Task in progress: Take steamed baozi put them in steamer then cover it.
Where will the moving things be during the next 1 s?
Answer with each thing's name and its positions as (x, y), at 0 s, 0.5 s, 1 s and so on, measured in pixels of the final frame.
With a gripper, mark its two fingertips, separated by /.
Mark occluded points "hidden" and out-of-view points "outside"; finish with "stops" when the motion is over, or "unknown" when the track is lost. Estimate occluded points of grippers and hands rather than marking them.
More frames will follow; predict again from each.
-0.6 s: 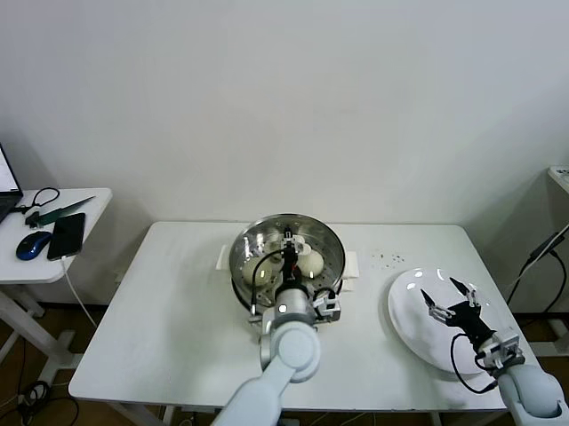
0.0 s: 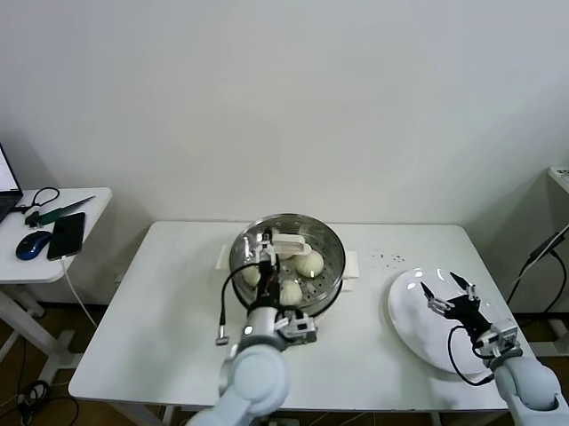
robot's left gripper: (269, 227)/(277, 253) (210, 232)/(236, 256) (153, 262)/(192, 273)

